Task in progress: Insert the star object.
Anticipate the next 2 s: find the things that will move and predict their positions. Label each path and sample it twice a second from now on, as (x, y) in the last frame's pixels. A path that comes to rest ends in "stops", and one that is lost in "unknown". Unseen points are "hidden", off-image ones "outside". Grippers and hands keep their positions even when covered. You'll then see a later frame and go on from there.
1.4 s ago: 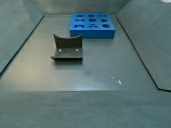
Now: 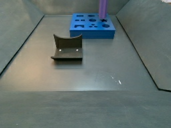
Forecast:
purple star peg: (103, 9) (105, 10) (106, 10) (104, 10) (103, 10)

